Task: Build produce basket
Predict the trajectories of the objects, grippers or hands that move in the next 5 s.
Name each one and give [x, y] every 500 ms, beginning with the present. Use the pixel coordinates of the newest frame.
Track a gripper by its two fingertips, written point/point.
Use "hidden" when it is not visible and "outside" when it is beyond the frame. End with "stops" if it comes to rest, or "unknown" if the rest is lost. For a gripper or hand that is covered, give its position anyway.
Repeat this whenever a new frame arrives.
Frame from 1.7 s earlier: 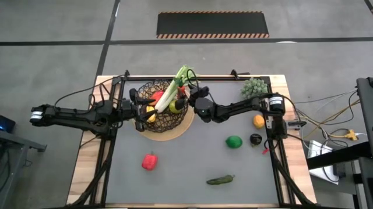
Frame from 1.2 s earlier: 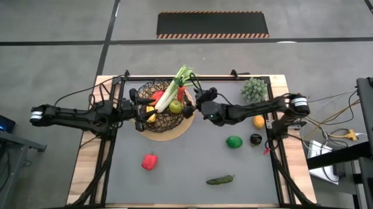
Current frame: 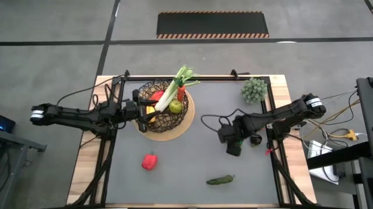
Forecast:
green lime: [234, 142] hidden hidden hidden [214, 133] [207, 131] [199, 130] [193, 129] stops
robot's left gripper: [159, 102]/[160, 110] [159, 102]/[161, 110] [159, 102]/[161, 110] [159, 102]/[161, 110] [159, 102]/[160, 110] [161, 108]/[161, 117] [171, 112]/[170, 121] [181, 122]/[180, 133] [190, 122]/[190, 137] [194, 122]/[195, 136] [193, 121]/[195, 135]
robot's right gripper: [231, 145]/[234, 134] [235, 149]/[237, 138] [235, 148]/[236, 138] [234, 146]/[235, 139] [221, 141]/[223, 134] [205, 135]/[207, 128] [200, 137]/[202, 130] [195, 135]/[197, 127] stops

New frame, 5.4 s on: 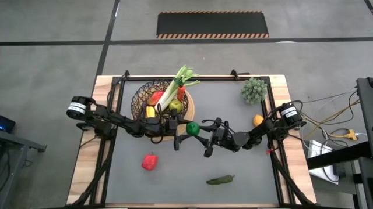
green lime: [193, 129] [193, 128] [186, 123] [171, 110] [168, 111] [167, 111] [168, 112] [169, 115] stops
robot's left gripper: [193, 123]/[195, 133] [193, 123]/[195, 133] [187, 118]/[189, 127] [170, 105]/[175, 113] [166, 108]/[172, 114] [166, 107]/[172, 113] [166, 107]/[172, 113] [165, 106]/[173, 114] [165, 105]/[173, 113] [167, 106]/[172, 117] [165, 106]/[169, 118]
robot's right gripper: [194, 135]/[197, 127] [194, 137]/[197, 125] [196, 135]/[200, 123] [198, 132]/[203, 121] [198, 132]/[203, 121] [198, 132]/[203, 121] [198, 132]/[203, 121] [198, 132]/[203, 121] [198, 132]/[202, 121] [199, 131]/[203, 121] [199, 138]/[203, 128]

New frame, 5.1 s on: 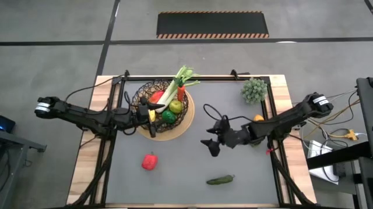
dark mangosteen: [256, 140] [256, 140] [256, 140] [256, 140] hidden hidden hidden [202, 132] [197, 140] [195, 144] [194, 145]
robot's left gripper: [165, 106]/[169, 118] [165, 104]/[169, 117] [164, 103]/[168, 116] [163, 102]/[168, 115] [163, 102]/[168, 115] [163, 102]/[168, 115] [166, 107]/[169, 120] [172, 123]/[171, 138] [188, 134]/[187, 148] [193, 139]/[190, 153] [192, 134]/[191, 148]
robot's right gripper: [200, 141]/[206, 132] [228, 142]/[238, 137] [246, 141]/[258, 137] [250, 141]/[262, 138] [249, 142]/[259, 139] [246, 141]/[254, 138] [215, 140]/[221, 135] [201, 135]/[204, 129] [198, 142]/[199, 137] [194, 146]/[195, 140] [195, 149]/[195, 142]

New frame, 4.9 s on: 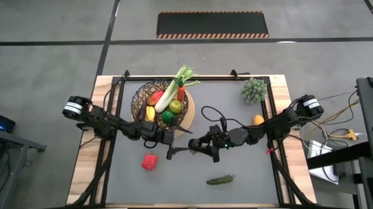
dark mangosteen: [195, 146] [194, 145] [194, 143] [193, 142] [192, 140] [192, 138] [192, 136] [192, 136] [192, 136] [193, 136] [196, 135]
robot's left gripper: [193, 134]/[191, 148] [193, 137]/[190, 151] [192, 139]/[191, 148] [190, 138]/[189, 146] [190, 136]/[189, 141] [189, 134]/[188, 138] [190, 132]/[189, 136] [190, 132]/[189, 136] [190, 132]/[189, 136] [190, 131]/[189, 137] [190, 133]/[186, 144]
robot's right gripper: [195, 149]/[195, 142] [194, 147]/[194, 140] [193, 146]/[193, 138] [196, 144]/[196, 133] [198, 149]/[197, 134] [197, 147]/[198, 132] [196, 147]/[197, 131] [193, 144]/[194, 129] [193, 142]/[194, 131] [193, 142]/[194, 132] [197, 141]/[198, 131]

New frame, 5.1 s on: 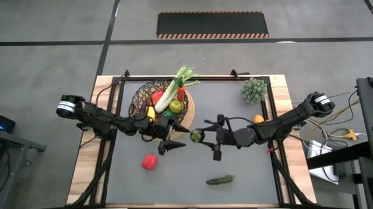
dark mangosteen: [197, 135] [197, 135] [197, 135] [197, 135] [187, 128] [171, 116] [154, 105] [148, 101] [148, 102] stops
robot's left gripper: [190, 132]/[186, 144] [192, 127]/[191, 142] [195, 130]/[193, 144] [195, 130]/[194, 140] [192, 126]/[192, 136] [156, 100]/[163, 105] [143, 97]/[150, 99] [142, 97]/[151, 99] [143, 98]/[152, 100] [144, 97]/[153, 100] [150, 95]/[158, 100]
robot's right gripper: [198, 140]/[200, 131] [198, 140]/[200, 131] [198, 140]/[199, 130] [198, 140]/[200, 130] [200, 139]/[203, 125] [203, 137]/[206, 124] stops

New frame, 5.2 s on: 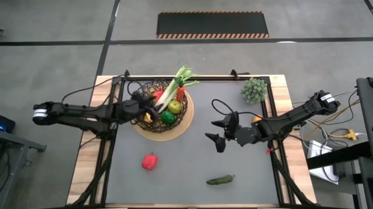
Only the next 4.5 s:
small orange fruit: [259, 121] hidden [259, 121] [259, 121] [259, 122] [259, 122] [257, 123] [241, 124] [210, 129] [183, 134]
robot's left gripper: [156, 97]/[163, 103] [166, 103]/[169, 112] [166, 103]/[169, 112] [166, 103]/[169, 113] [166, 103]/[169, 113] [166, 103]/[169, 113] [166, 103]/[169, 113] [166, 103]/[169, 113] [168, 109]/[170, 120] [175, 118]/[175, 129]
robot's right gripper: [205, 134]/[210, 124] [218, 123]/[227, 118] [244, 117]/[255, 113] [248, 118]/[260, 115] [251, 123]/[262, 118] [252, 126]/[262, 120] [252, 125]/[259, 122] [240, 125]/[246, 120] [199, 135]/[201, 129] [183, 139]/[183, 131]

